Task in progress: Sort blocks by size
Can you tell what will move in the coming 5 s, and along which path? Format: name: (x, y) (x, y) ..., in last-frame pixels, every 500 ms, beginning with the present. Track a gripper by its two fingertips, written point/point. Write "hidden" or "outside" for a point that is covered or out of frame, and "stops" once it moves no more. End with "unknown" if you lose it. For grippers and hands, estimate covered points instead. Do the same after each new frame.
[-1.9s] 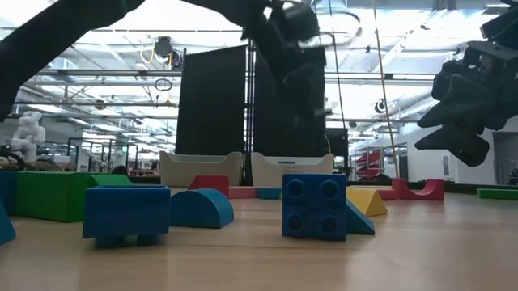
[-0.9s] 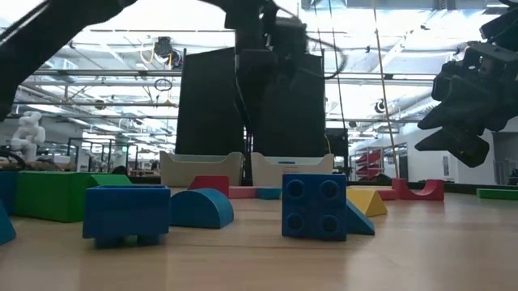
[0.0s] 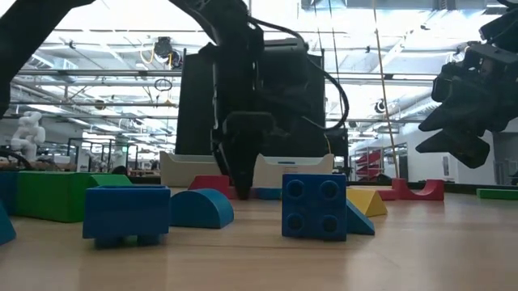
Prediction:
pink-red cylinder block: (241, 193) (245, 179) (256, 150) (262, 133) hidden hidden hidden hidden hidden hidden hidden
teal flat block: (271, 193) (279, 196) (279, 196) (279, 196) (279, 196) (279, 196) (279, 196) (285, 171) (293, 141) hidden hidden
robot's left gripper: (228, 194)/(236, 197) (249, 164)/(252, 164) (266, 112)/(270, 112) (255, 128)/(265, 127) (266, 127)/(276, 120) (288, 156)/(305, 149) (299, 172)/(318, 167) (293, 195)/(303, 195) (305, 134)/(312, 132) (275, 120)/(280, 119) (282, 121)/(296, 116)
robot's right gripper: (419, 131)/(418, 150) (419, 132)/(418, 151) (417, 133)/(417, 152) (416, 135)/(416, 153) (415, 134)/(415, 153) (414, 134)/(415, 153) (415, 137)/(416, 155) (416, 141)/(417, 159) stops

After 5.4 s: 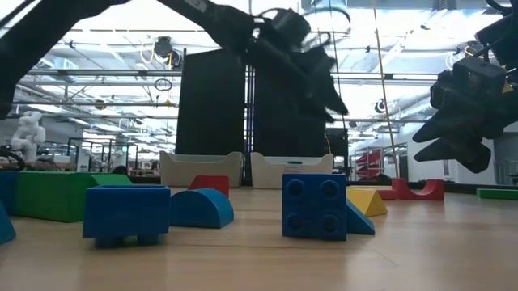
yellow flat block: (368, 190) (368, 190) (368, 190) (365, 183) (350, 151) (338, 124) hidden hidden hidden hidden hidden
robot's left gripper: (332, 111)/(345, 104) (362, 136)/(375, 131) (361, 173)/(374, 173) (364, 189)/(370, 189) (365, 143)/(373, 141) (309, 121)/(316, 120) (275, 134)/(287, 133) (264, 118)/(278, 115) (254, 55)/(267, 48) (246, 48)/(259, 42) (241, 52)/(252, 46)
robot's right gripper: (413, 142)/(415, 159) (412, 138)/(414, 156) (414, 138)/(416, 157) (414, 138)/(416, 157) (413, 129)/(413, 150) (412, 129)/(412, 149) (406, 93)/(404, 119) (438, 88)/(448, 90) (495, 134)/(496, 134) (490, 147)/(490, 147) (480, 170)/(480, 170)

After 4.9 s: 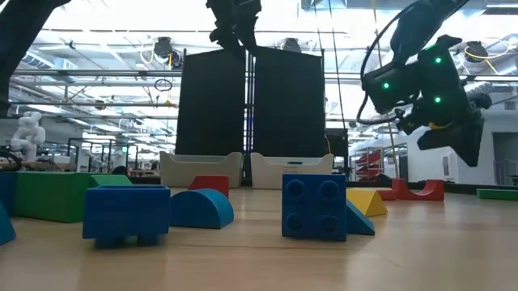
green flat block: (499, 194) (499, 194) (420, 186) (367, 184) (366, 187) (366, 187) (366, 187) (366, 187) (367, 184) (368, 181) hidden
robot's left gripper: (241, 52)/(252, 46) (241, 51)/(252, 46) (230, 56)/(240, 51) (224, 56)/(232, 50) (291, 47)/(301, 32) (362, 107)/(375, 98) (373, 149)/(382, 156) (368, 177)/(378, 184) (371, 185)/(376, 186) (357, 110)/(363, 108) (291, 125)/(299, 123)
robot's right gripper: (473, 166)/(473, 166) (512, 190)/(512, 190) (418, 187)/(418, 187) (316, 116)/(316, 116) (375, 6)/(375, 6) (382, 3)/(382, 3) outside outside outside outside outside

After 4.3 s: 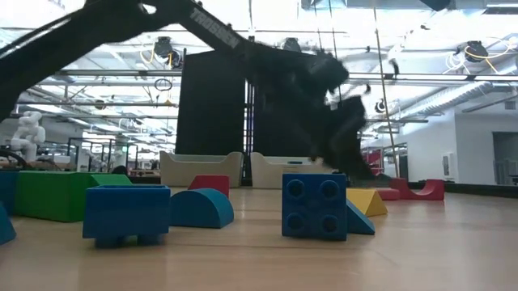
red arch block: (418, 190) (418, 190) (418, 190) (418, 190) (418, 190) (418, 190) (419, 189) (387, 123) (296, 135) hidden hidden
robot's left gripper: (367, 162)/(372, 160) (307, 115)/(313, 115) (300, 124)/(316, 116) (379, 111)/(394, 104) (398, 150)/(417, 149) (395, 172)/(413, 172) (404, 172)/(411, 172) (373, 108)/(380, 104) (285, 121)/(292, 120) (305, 115)/(316, 105) (353, 111)/(365, 104)

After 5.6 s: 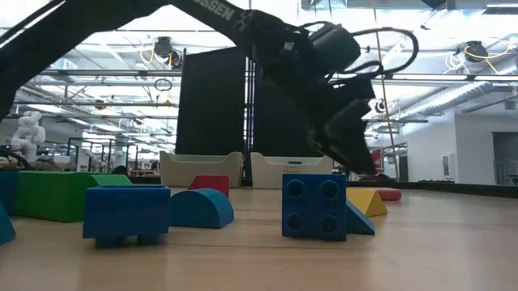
red cylinder block: (382, 195) (388, 197) (394, 198) stops
yellow-green arch block: hidden hidden hidden (361, 134) (310, 119) (277, 139) hidden hidden hidden hidden hidden
robot's left gripper: (360, 160)/(374, 160) (354, 180)/(367, 184) (357, 187)/(367, 189) (364, 157)/(368, 157) (303, 111)/(307, 111) (269, 130)/(276, 128) (286, 123)/(297, 107) (313, 125)/(335, 122) (315, 164)/(339, 163) (318, 190)/(334, 190) (336, 131)/(343, 129)

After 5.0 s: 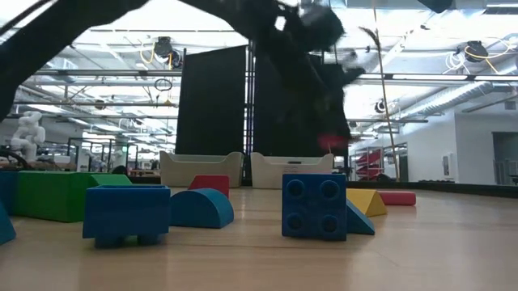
small red block: (336, 141) (286, 105) (268, 141) hidden hidden hidden hidden hidden hidden hidden hidden
orange-red flat block: hidden hidden hidden hidden hidden hidden hidden hidden hidden (316, 142) (303, 123)
robot's left gripper: (336, 131)/(343, 129) (281, 98)/(286, 96) (265, 126)/(273, 125) (290, 118)/(291, 107) (310, 108)/(329, 102) (303, 149)/(330, 140) (305, 160)/(336, 152) (318, 208)/(350, 199) (319, 207)/(329, 207) (311, 127)/(318, 124) (298, 114)/(303, 111)

